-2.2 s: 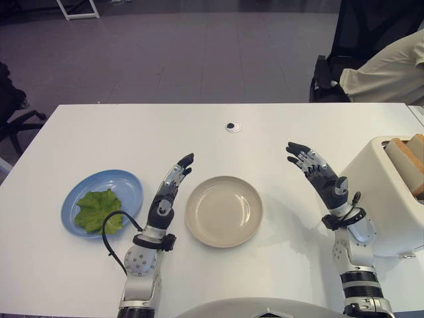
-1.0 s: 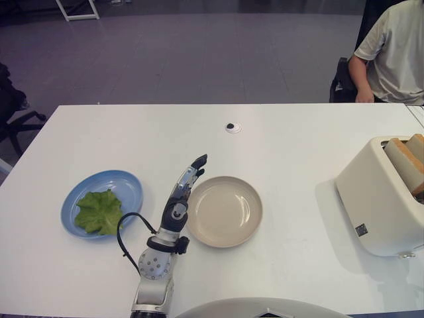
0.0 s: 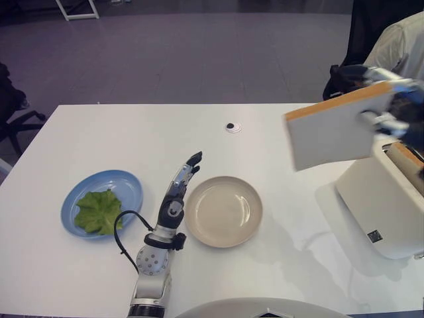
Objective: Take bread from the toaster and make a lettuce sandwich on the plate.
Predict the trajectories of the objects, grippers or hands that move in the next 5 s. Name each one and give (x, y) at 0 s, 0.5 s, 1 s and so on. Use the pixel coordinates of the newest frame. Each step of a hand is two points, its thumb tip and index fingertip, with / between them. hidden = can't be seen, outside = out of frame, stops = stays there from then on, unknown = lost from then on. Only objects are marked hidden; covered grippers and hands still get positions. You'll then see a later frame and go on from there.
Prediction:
bread slice: (337, 127) (225, 216) (229, 217) (234, 217) (238, 218) (239, 217) stops
green lettuce leaf: (99, 212) (99, 212) (99, 212) (100, 212) (100, 211) (97, 212) (95, 213) (95, 211) (95, 208) (107, 182) (181, 182)
beige plate: (224, 211) (224, 211) (229, 214) (233, 216) (238, 218) (239, 217) stops
left robot hand: (174, 206)/(201, 152) (148, 193)/(174, 135) (136, 204)/(148, 159) (124, 215)/(122, 182) (113, 223)/(100, 199) (110, 219)/(94, 191) (107, 215)/(88, 183) (104, 218)/(91, 190) (100, 222)/(96, 202) (110, 195)/(110, 173) (180, 189)/(187, 172)
right robot hand: (361, 115)/(358, 86) (227, 209)/(218, 197) (243, 224)/(228, 203) (259, 238)/(239, 209) (272, 249)/(247, 212) (272, 244)/(245, 203) (273, 239)/(243, 195) (273, 240)/(242, 195) (273, 241)/(242, 197) (287, 213)/(264, 167) (299, 191)/(284, 145)

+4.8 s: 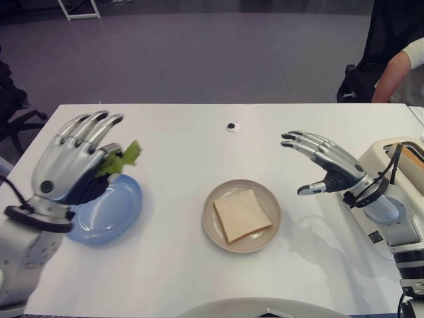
bread slice: (409, 170) (409, 170) (409, 170) (409, 170) (410, 168) (378, 167) (324, 166) (265, 185) (245, 206) stops
green lettuce leaf: (116, 162) (245, 202) (237, 209) stops
left robot hand: (118, 174)/(120, 148) (244, 212)/(255, 195) (247, 240)/(255, 192) (233, 241)/(234, 182) (225, 232)/(222, 170) (222, 228)/(217, 165) (223, 228)/(217, 165) (226, 228)/(219, 164) (234, 241)/(232, 179) (243, 264)/(248, 213) (235, 255)/(241, 200)
right robot hand: (297, 192)/(281, 144) (300, 192)/(286, 147) (302, 194)/(286, 148) (321, 190)/(303, 134) outside outside outside (275, 171)/(265, 157) (249, 195)/(240, 180) (256, 204)/(246, 187) (285, 241)/(272, 221)

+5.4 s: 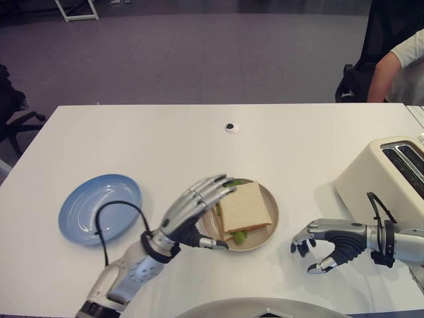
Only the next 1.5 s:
bread slice: (240, 215) (241, 210) (239, 175) (237, 156)
bread slice: (244, 207) (247, 204) (244, 168) (242, 148)
green lettuce leaf: (235, 209) (237, 206) (236, 170) (235, 152)
beige plate: (240, 215) (243, 210) (241, 175) (239, 156)
left robot hand: (229, 248)/(236, 189) (220, 244)/(220, 226) (218, 209)/(219, 201) (187, 200)/(207, 162)
right robot hand: (308, 271)/(293, 248) (278, 257)/(279, 240) (254, 218)/(261, 205) (304, 196)/(257, 177)

